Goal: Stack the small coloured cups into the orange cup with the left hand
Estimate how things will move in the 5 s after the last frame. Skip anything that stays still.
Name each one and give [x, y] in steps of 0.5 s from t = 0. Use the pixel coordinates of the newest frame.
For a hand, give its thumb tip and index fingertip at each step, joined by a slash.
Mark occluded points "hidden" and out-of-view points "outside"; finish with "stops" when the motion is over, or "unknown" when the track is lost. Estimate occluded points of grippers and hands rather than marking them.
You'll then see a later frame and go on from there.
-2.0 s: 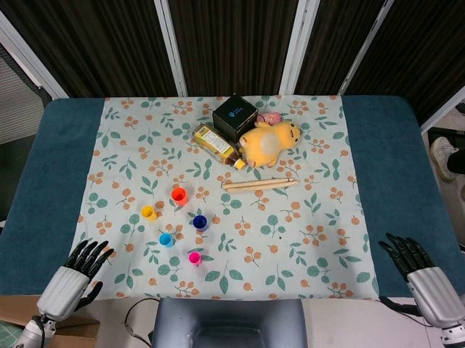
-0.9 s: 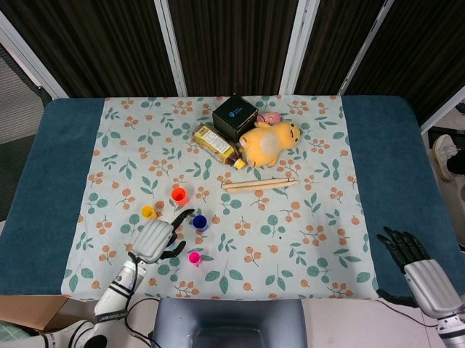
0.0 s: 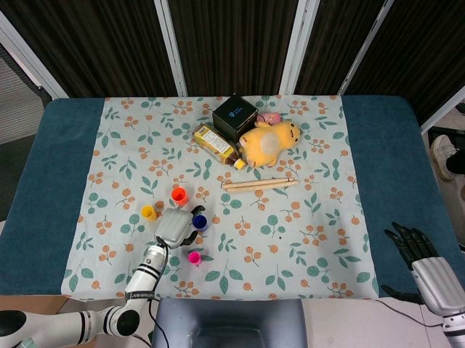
dark blue cup: [201, 223] [201, 226] [195, 207] [172, 191] [174, 194] [178, 195] stops
yellow cup: [149, 213] [149, 213] [149, 213] [149, 213] [149, 213] [149, 213] [149, 213] [149, 212] [151, 211] [155, 188] [169, 190]
left robot hand: [196, 232]/[204, 210] [196, 232]/[203, 217] [192, 215]/[195, 199] [169, 199]/[171, 183] [171, 202]/[174, 186] [161, 220]/[167, 192] [150, 226]/[157, 197] [150, 220]/[155, 202] [153, 217]/[155, 204] [157, 195]/[160, 181] [172, 197]/[174, 183]

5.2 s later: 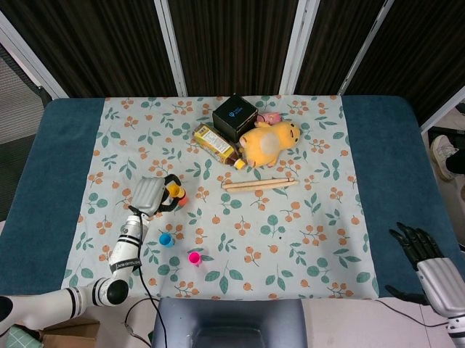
light blue cup: [166, 240] [166, 240] [166, 240] [166, 240] [166, 240] [167, 240] [172, 224] [180, 190] [180, 188] [179, 191] [178, 192]
left robot hand: [177, 198]/[179, 184] [180, 202]/[182, 180] [175, 225]/[180, 189] [165, 255]/[173, 221] [166, 253]/[173, 228] [168, 249]/[173, 232] [173, 231]/[177, 217] [181, 197]/[184, 183] [182, 195]/[184, 182] [180, 199]/[182, 180] [175, 221]/[179, 192]

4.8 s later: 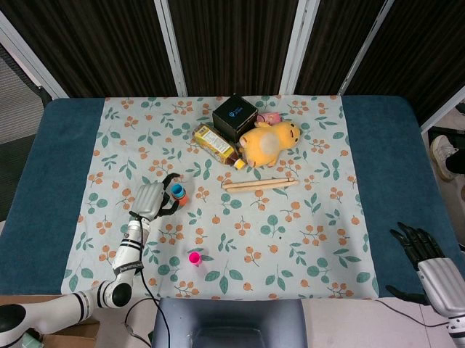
pink cup: [195, 259] [195, 259] [195, 259] [195, 259] [195, 259] [195, 259] [195, 260] [193, 251] [187, 208] [180, 191] [178, 191]
left robot hand: [178, 201]/[179, 175] [171, 252]/[178, 218] [177, 280]/[186, 242] [188, 278]/[195, 241] [193, 271]/[199, 243] [193, 267]/[198, 252] [195, 267]/[200, 254] [194, 257]/[198, 245] [189, 215]/[191, 203] [183, 197]/[183, 184] [178, 198]/[178, 180]
right robot hand: [386, 286]/[390, 231] [382, 291]/[384, 235] [381, 294]/[382, 237] [382, 294]/[383, 237] [383, 294]/[385, 237] [385, 293]/[387, 236] [385, 293]/[387, 236] [386, 292]/[388, 235] [388, 288]/[393, 231] stops

